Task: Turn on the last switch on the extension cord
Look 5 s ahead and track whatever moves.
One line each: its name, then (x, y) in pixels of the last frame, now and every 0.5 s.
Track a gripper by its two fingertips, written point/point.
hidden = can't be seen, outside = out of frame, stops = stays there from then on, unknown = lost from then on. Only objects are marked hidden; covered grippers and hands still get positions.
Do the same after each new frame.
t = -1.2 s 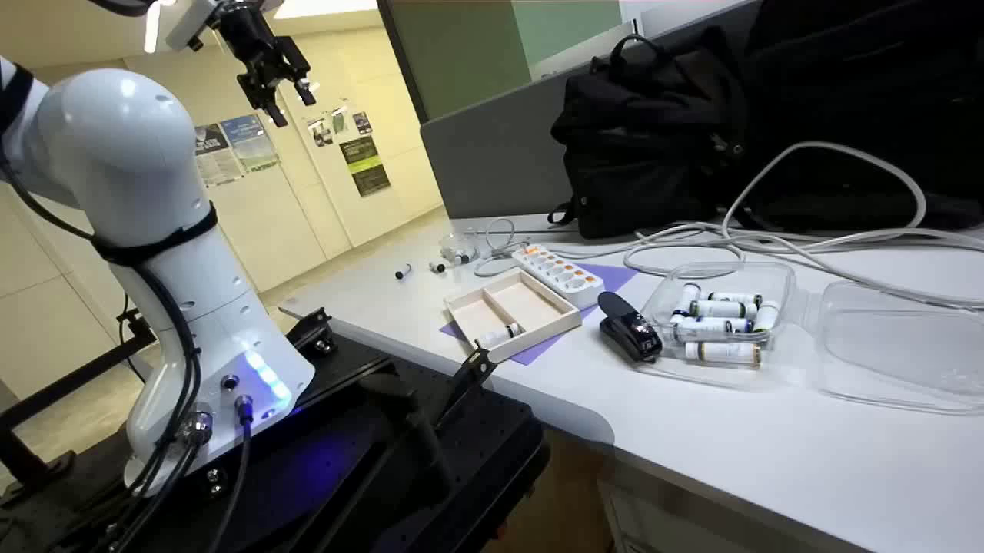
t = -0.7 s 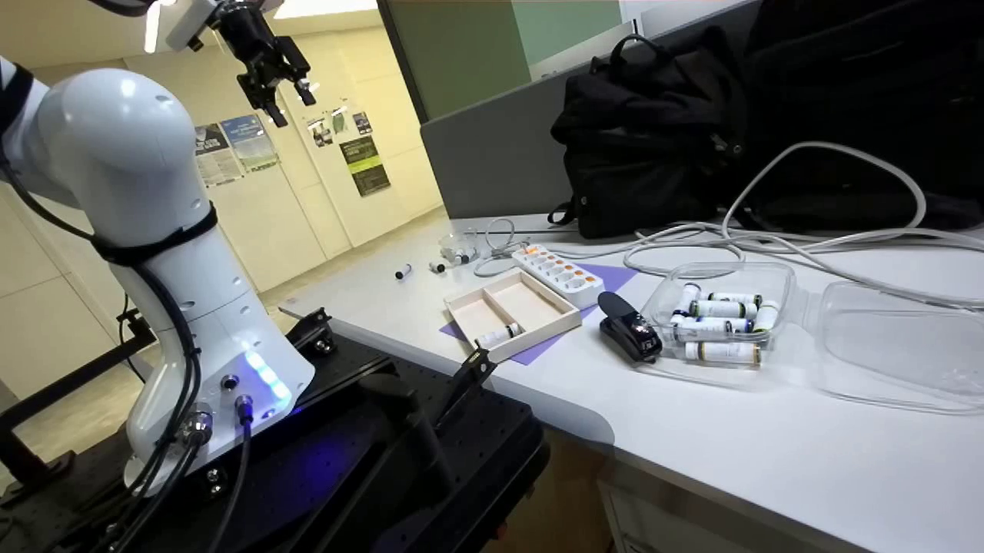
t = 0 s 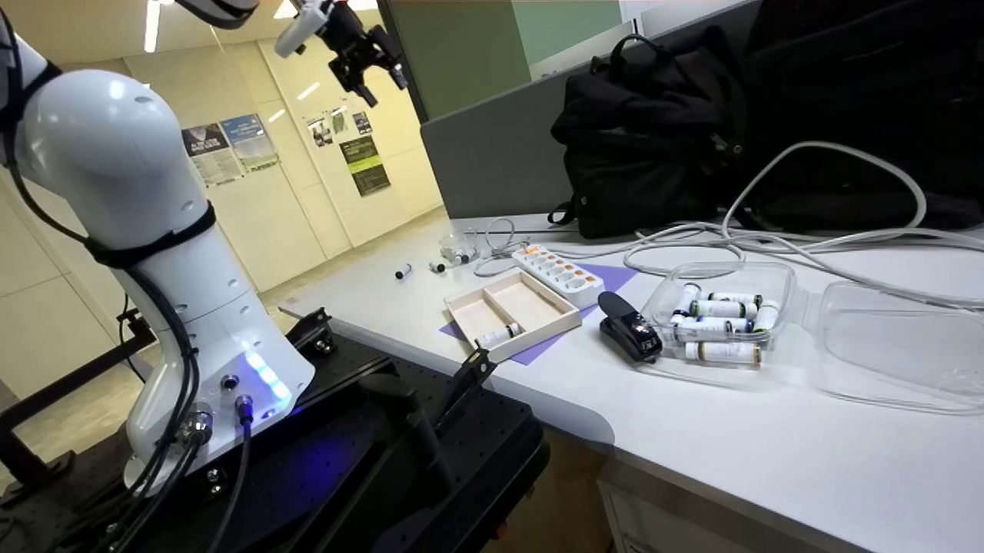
black robot gripper: (374, 104)/(404, 88) (486, 125)/(517, 115) (504, 130)/(536, 122) (510, 131)/(541, 124) (538, 177)/(556, 177) (569, 228)/(578, 228) (586, 254)/(592, 252) (593, 257)/(599, 256) (595, 263)/(602, 261) (594, 271)/(600, 270) (591, 274)/(597, 273)

